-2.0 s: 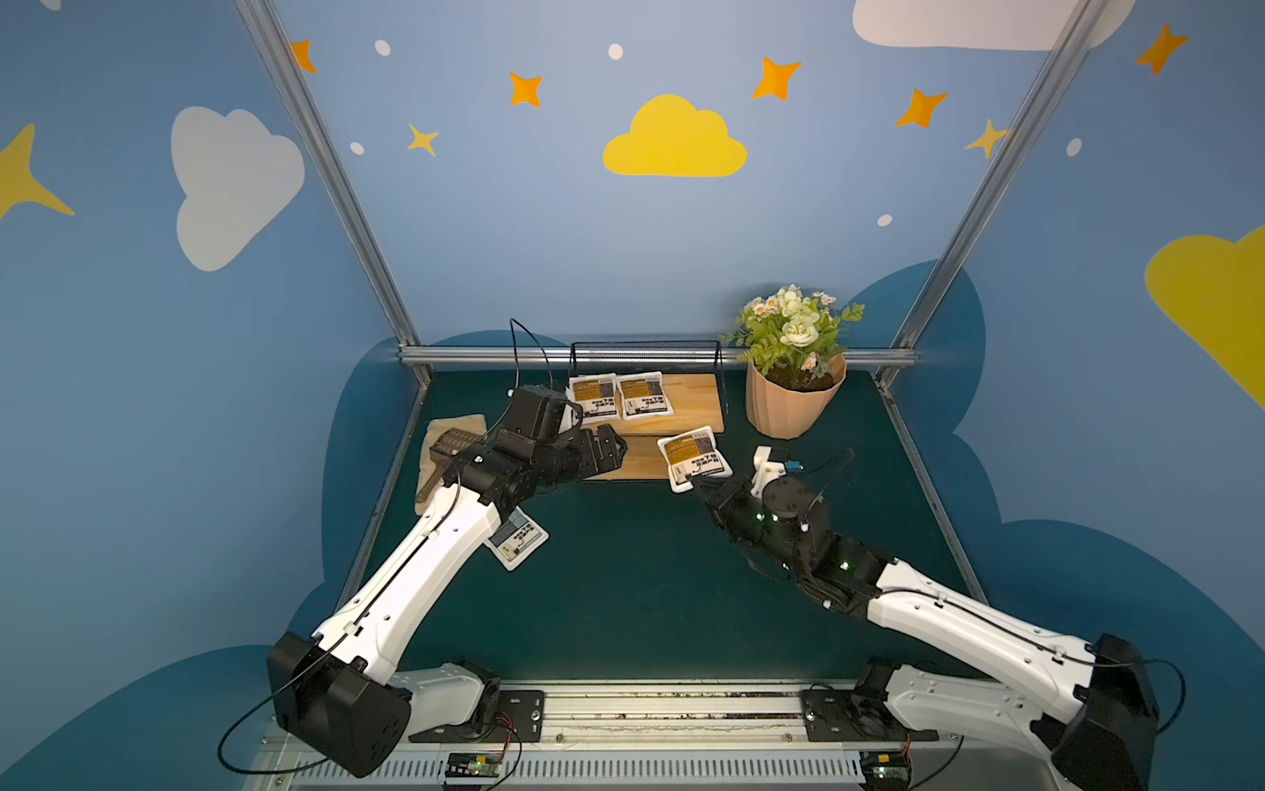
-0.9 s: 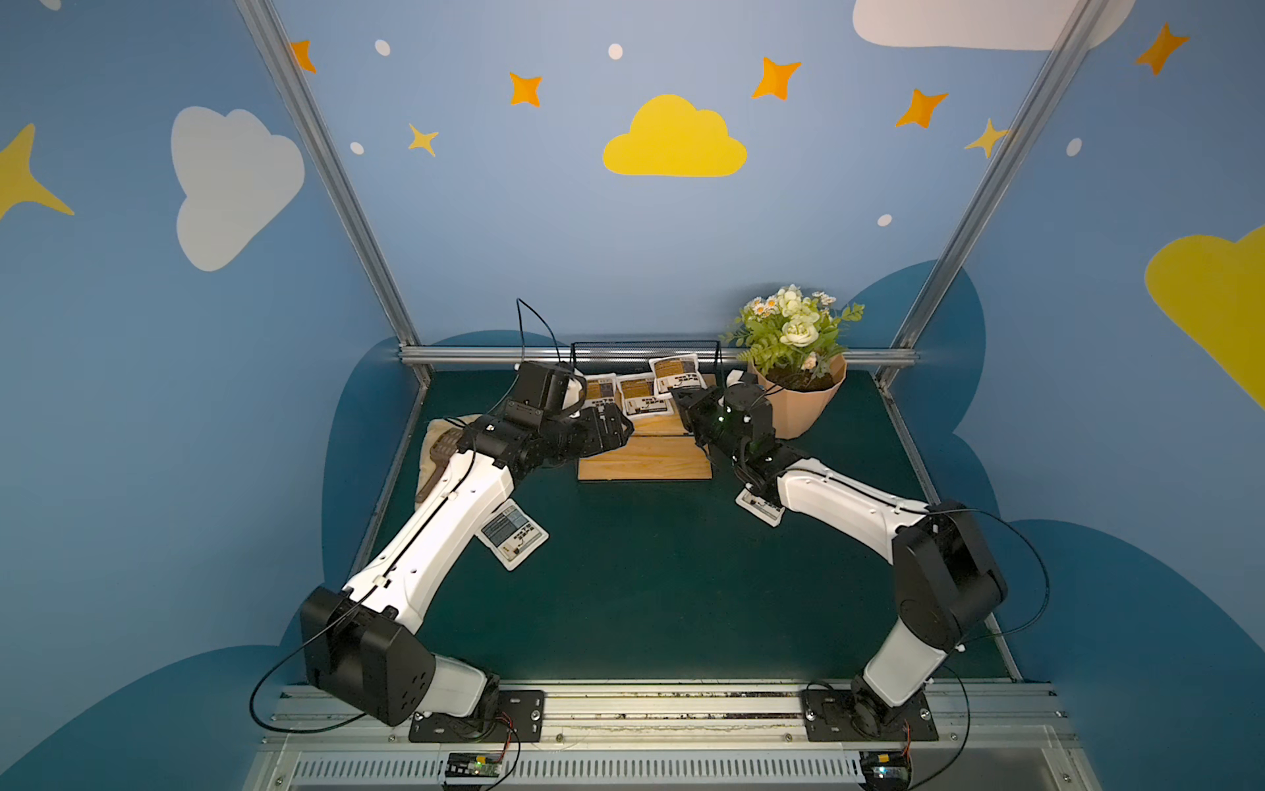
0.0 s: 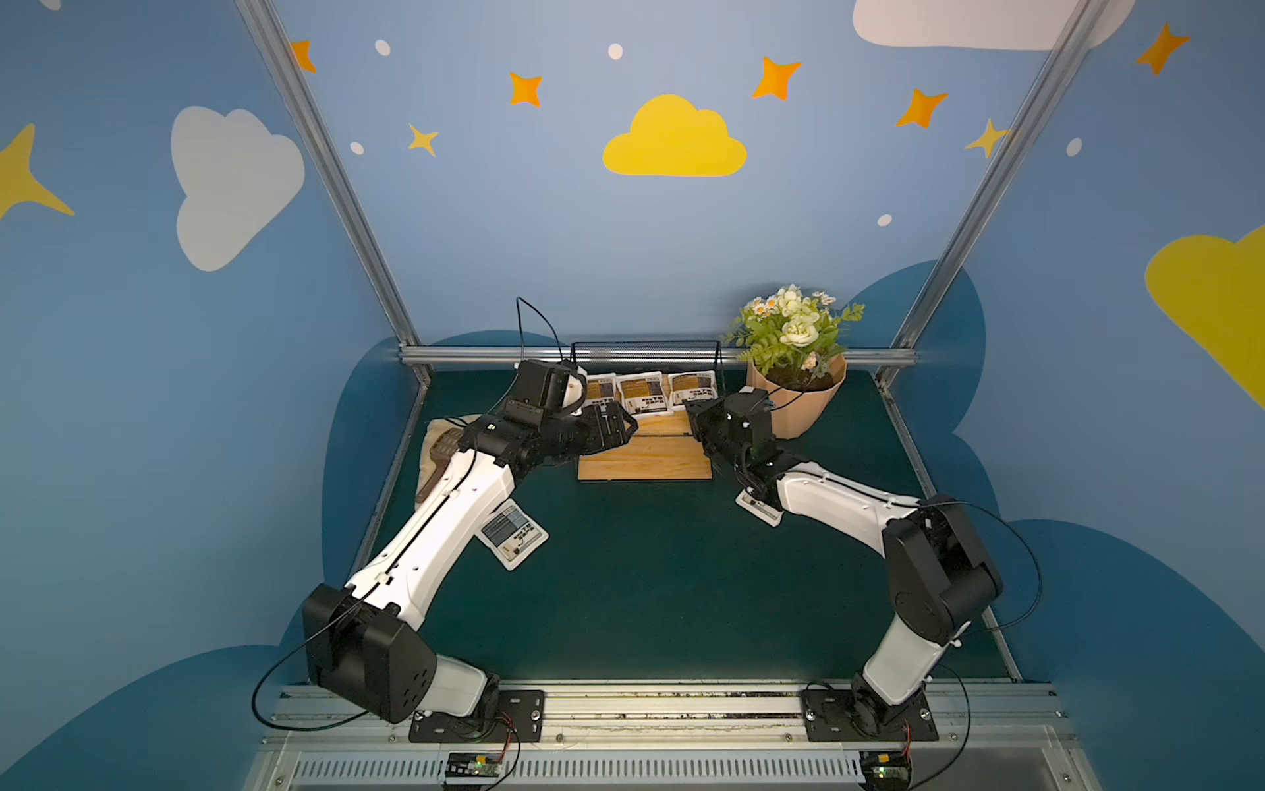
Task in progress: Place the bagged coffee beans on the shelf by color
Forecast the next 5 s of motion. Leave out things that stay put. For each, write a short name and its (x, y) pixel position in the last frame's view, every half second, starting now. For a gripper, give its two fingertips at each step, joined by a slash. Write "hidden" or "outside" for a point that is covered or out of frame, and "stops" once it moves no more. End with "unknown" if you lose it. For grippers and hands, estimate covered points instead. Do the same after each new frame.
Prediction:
grey-label coffee bag: (512, 534) (512, 534) (512, 534) (512, 534) (512, 534) (512, 534) (514, 535) (542, 551) (553, 558) stops
left gripper: (638, 421)/(630, 437) (638, 423)/(630, 439) (629, 431)/(621, 448) (601, 456)/(593, 474) (546, 505)/(534, 522) (526, 484)/(514, 500) (527, 479)/(515, 495) (544, 513)/(531, 530) (552, 524)/(539, 543) (561, 524)/(546, 548) (563, 528)/(546, 552)
right gripper: (686, 401)/(690, 413) (688, 397)/(694, 421) (681, 409)/(690, 445) (656, 451)/(676, 488) (634, 508)/(658, 534) (627, 540)/(651, 560) (631, 547)/(655, 565) (633, 543)/(659, 564) (624, 542)/(650, 565) (601, 552)/(625, 572) (575, 552)/(598, 573)

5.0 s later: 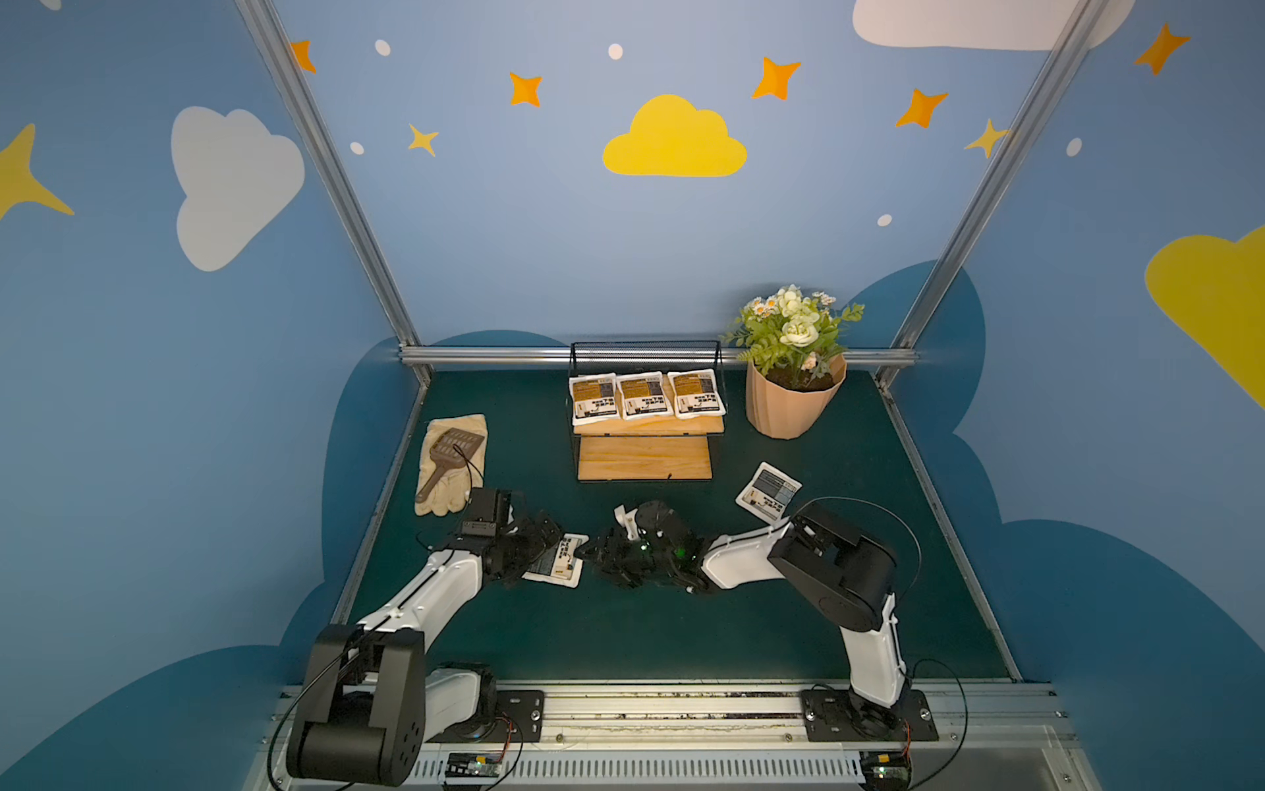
grey-label coffee bag: (553, 558) (553, 558) (568, 550) (582, 543) (603, 524) (626, 488) (630, 459) (617, 449) (610, 449) stops
left gripper: (563, 528)/(546, 552) (563, 528)/(546, 552) (562, 524)/(546, 547) (560, 520)/(547, 542) (562, 522)/(550, 542) (570, 520)/(556, 537) (573, 506)/(558, 523) (569, 502)/(553, 520) stops
right gripper: (575, 552)/(599, 573) (565, 556)/(583, 570) (580, 552)/(594, 565) (594, 548)/(606, 560) (612, 534)/(622, 544) (631, 501)/(638, 513) (629, 469)/(635, 481) (613, 459)/(617, 471) (605, 459)/(608, 471) stops

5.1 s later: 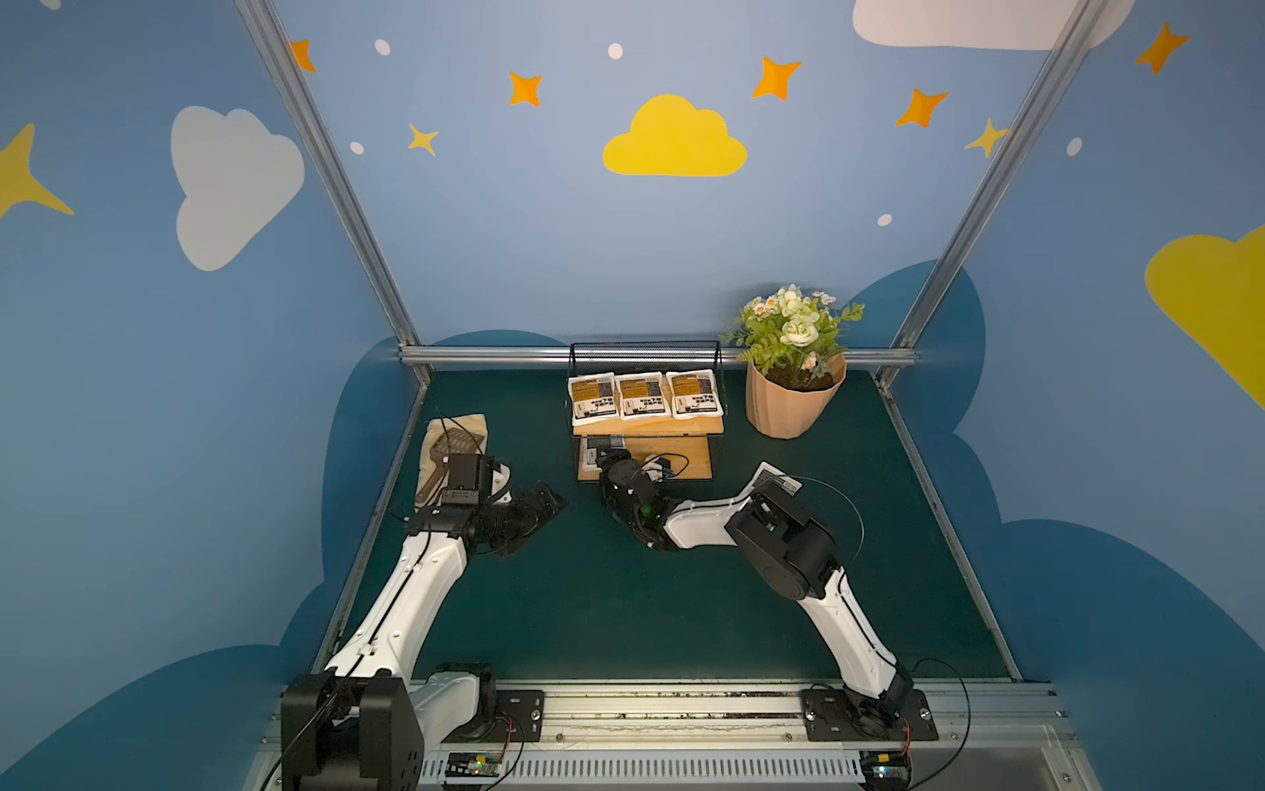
grey-label coffee bag: (769, 494) (769, 494) (769, 494) (769, 494) (769, 494) (769, 494) (769, 493) (766, 497) (744, 524) (694, 556) (676, 558)
left gripper: (563, 500)/(550, 518) (563, 498)/(550, 516) (589, 516)/(578, 534) (615, 534)/(607, 552) (652, 516)/(650, 536) (668, 504)/(666, 522) (665, 499)/(663, 518) (657, 495)/(655, 515) (634, 500)/(632, 520) (621, 511)/(620, 531) (617, 521)/(617, 542)
right gripper: (599, 453)/(603, 477) (607, 473)/(613, 496) (668, 497)/(677, 520) (729, 522)/(741, 544) (820, 526)/(830, 556) (806, 492)/(812, 530) (790, 495)/(801, 519) (782, 503)/(792, 515) (762, 528)/(771, 537) (712, 552)/(721, 558) (686, 541)/(699, 547)

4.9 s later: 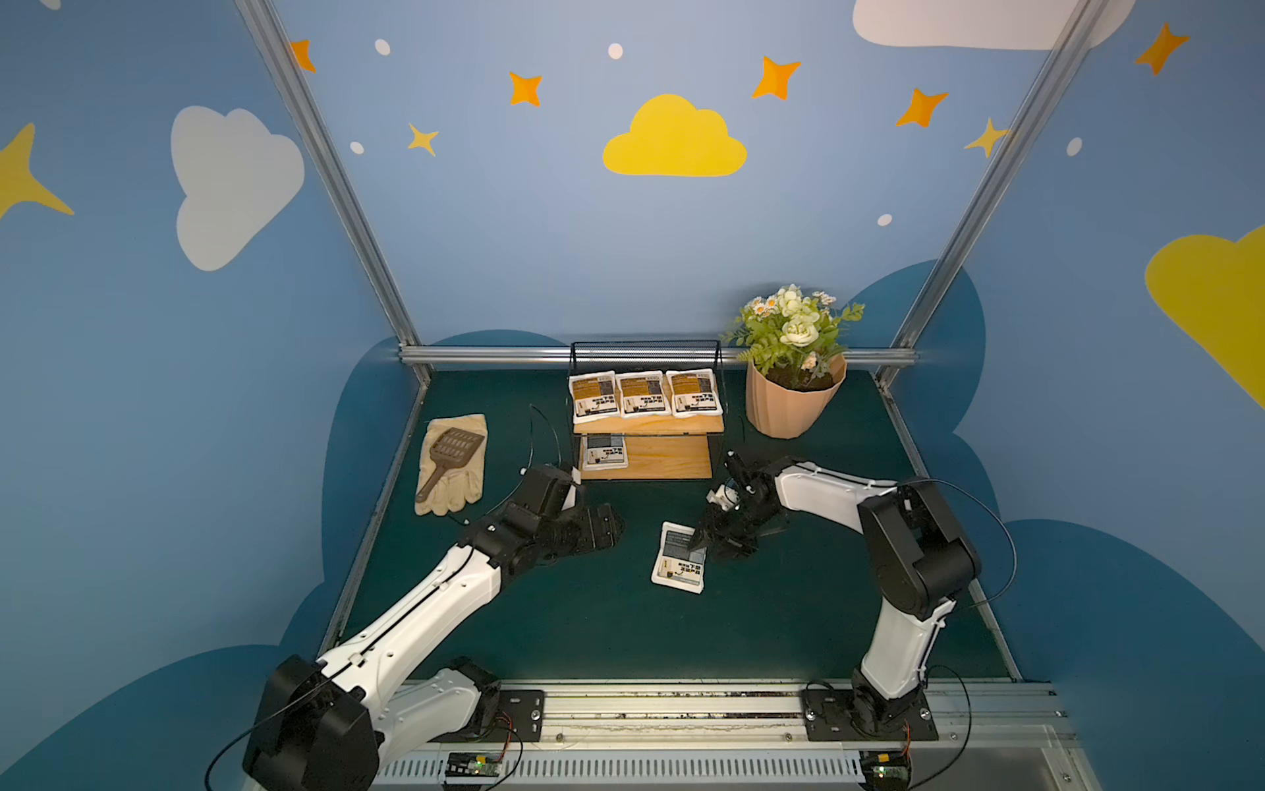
left gripper: (617, 520)/(617, 542) (619, 524)/(621, 544) (643, 529)/(645, 542) (663, 522)/(661, 538) (676, 520)/(668, 536) (670, 526)/(664, 542) (674, 526)/(666, 542) (671, 526)/(664, 543) (651, 519)/(645, 537) (611, 512)/(609, 531) (586, 523)/(586, 544)
right gripper: (692, 544)/(704, 550) (664, 528)/(678, 538) (684, 540)/(696, 556) (680, 563)/(694, 579) (668, 571)/(686, 589) (666, 568)/(684, 587) (660, 562)/(682, 585) (656, 566)/(674, 586) (659, 574)/(672, 587) (662, 574)/(674, 587) (669, 564)/(681, 577)

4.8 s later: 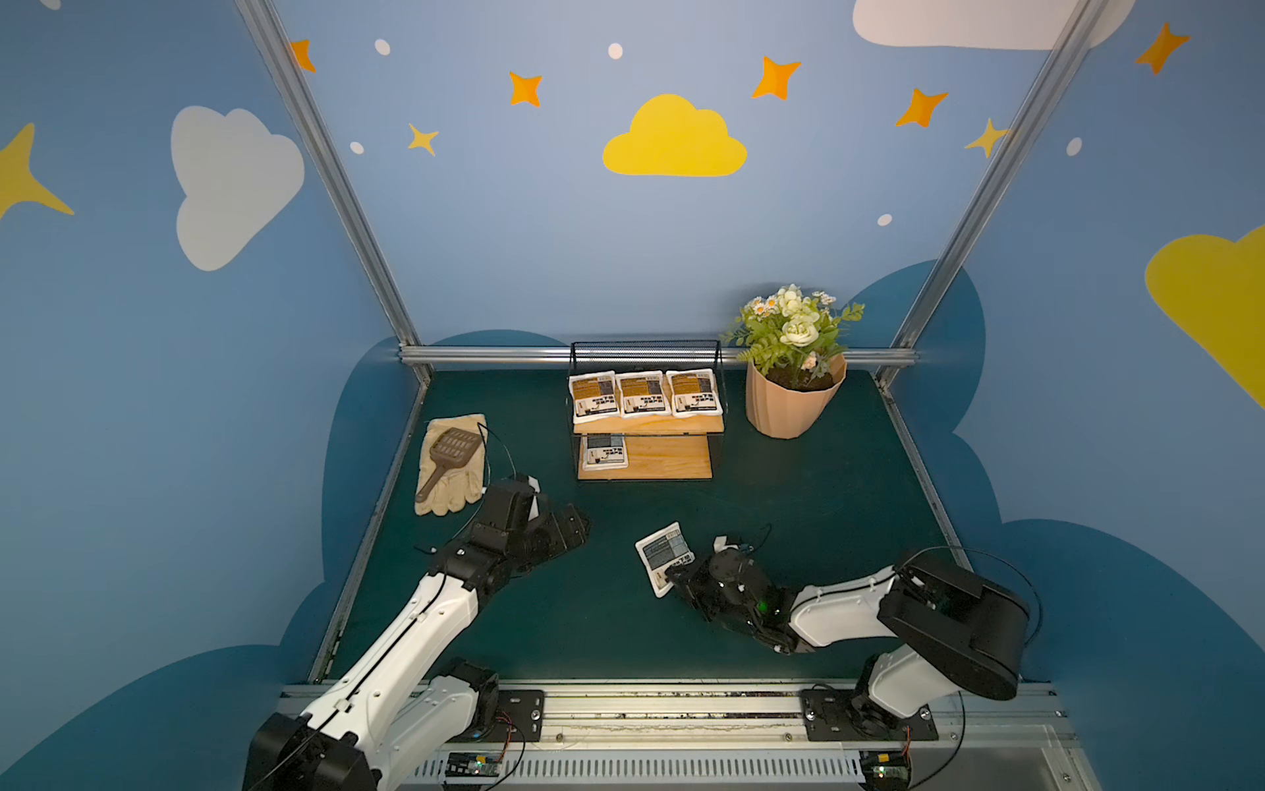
grey-label coffee bag: (666, 560) (680, 536) (677, 501) (657, 479) (658, 464) (657, 456) (655, 450) (654, 449) (656, 450) (660, 452) (665, 457)
left gripper: (585, 518)/(585, 540) (587, 532)/(587, 552) (601, 531)/(598, 549) (610, 528)/(602, 544) stops
right gripper: (666, 571)/(678, 585) (676, 548)/(686, 562) (671, 512)/(681, 526) (655, 491)/(664, 503) (654, 476)/(662, 488) (651, 468)/(659, 480) (646, 459)/(653, 472) (646, 449)/(652, 472) (649, 450)/(654, 474) (655, 447)/(658, 476) (662, 449)/(664, 479)

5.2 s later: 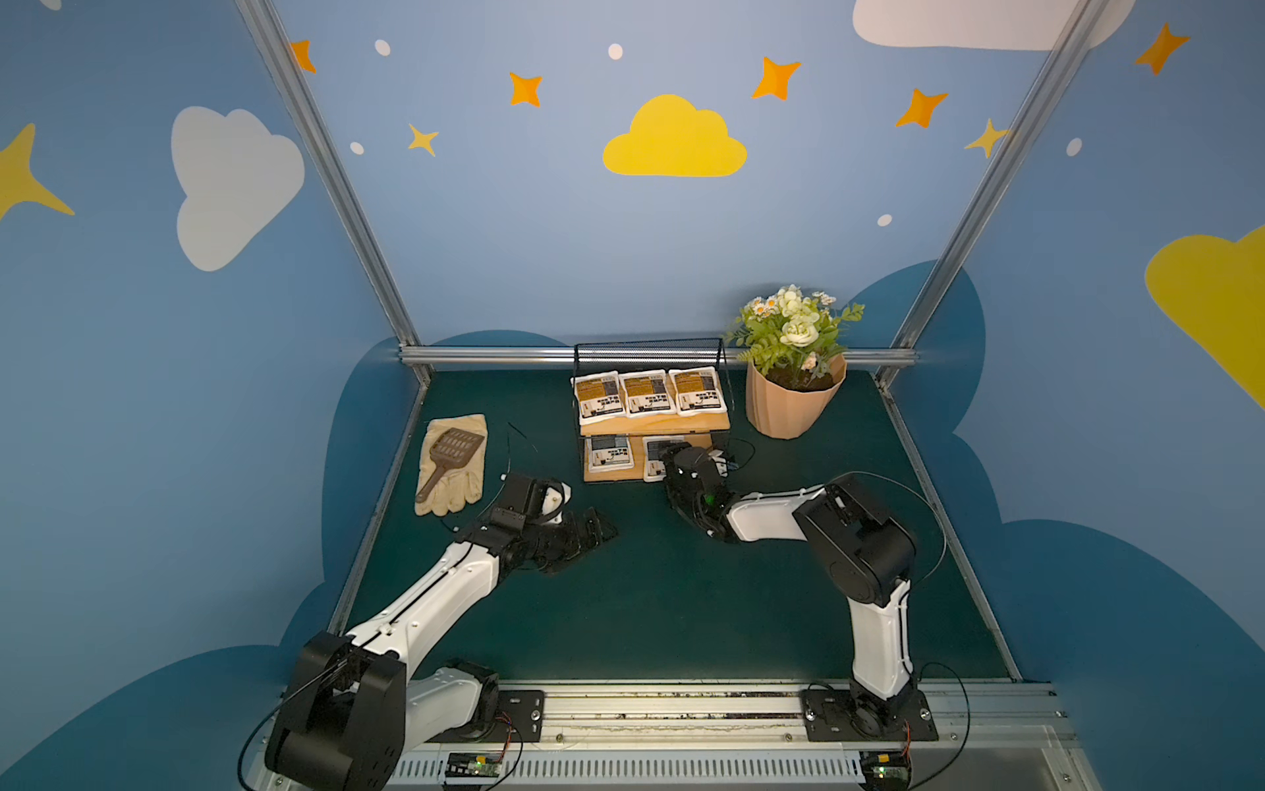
left gripper: (615, 526)/(605, 542) (615, 528)/(605, 544) (615, 530)/(605, 546) (615, 530)/(605, 546) (614, 530)/(604, 546) (613, 530)/(603, 546) (607, 522)/(601, 540) (585, 514)/(585, 536) (564, 493)/(569, 519) (539, 503)/(546, 527) (518, 496)/(526, 520)
right gripper: (664, 451)/(666, 481) (660, 463)/(668, 481) (657, 462)/(665, 478) (652, 452)/(660, 471) (653, 449)/(662, 476) (660, 459)/(670, 488) (666, 486)/(682, 512) (700, 510)/(714, 530) (764, 499)/(766, 527) (831, 482)/(821, 504) (854, 492)/(840, 514)

